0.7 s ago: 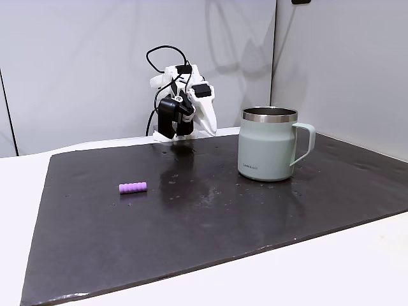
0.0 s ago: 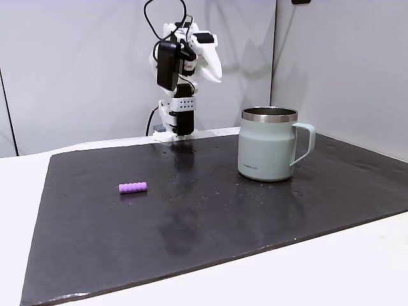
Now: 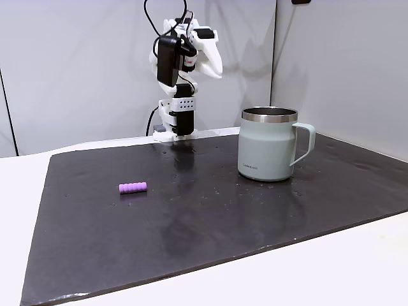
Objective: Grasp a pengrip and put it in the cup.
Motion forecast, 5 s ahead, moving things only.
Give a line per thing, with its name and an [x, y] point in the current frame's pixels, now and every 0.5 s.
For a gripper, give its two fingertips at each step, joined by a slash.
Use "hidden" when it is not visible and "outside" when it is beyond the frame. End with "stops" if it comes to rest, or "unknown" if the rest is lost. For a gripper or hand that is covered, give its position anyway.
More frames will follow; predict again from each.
purple pen grip: [133, 187] [133, 187] [133, 187] [133, 187] [133, 187] [137, 165] [143, 133] [156, 102] [214, 72] [261, 74] hidden
white robot gripper: [221, 74]/[221, 78] [187, 65]/[185, 76] [153, 86]/[151, 92] [147, 136]/[147, 133] [140, 169]/[139, 163] [141, 157]/[140, 152] [146, 130]/[145, 126] [158, 103]/[157, 100] [218, 72]/[213, 71] [265, 74]/[258, 75] [291, 67]/[266, 82]

